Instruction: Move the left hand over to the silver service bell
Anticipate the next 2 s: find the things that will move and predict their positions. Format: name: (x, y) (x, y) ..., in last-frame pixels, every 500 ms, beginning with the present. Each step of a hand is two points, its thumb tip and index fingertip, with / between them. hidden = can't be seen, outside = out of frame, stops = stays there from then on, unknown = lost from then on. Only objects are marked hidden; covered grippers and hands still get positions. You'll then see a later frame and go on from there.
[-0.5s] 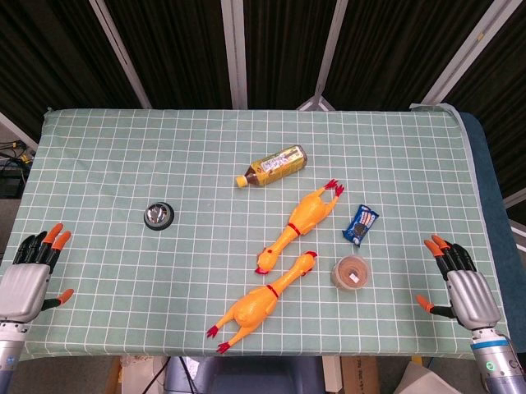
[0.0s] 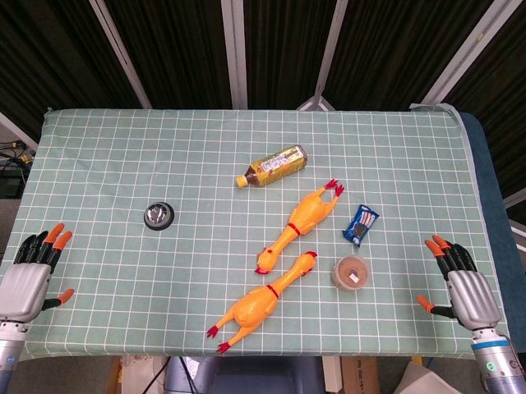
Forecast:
left robot hand: (72, 291)/(70, 233) (76, 290)/(77, 233) (102, 250)/(114, 213) (137, 229)/(152, 200) (145, 231)/(159, 204)

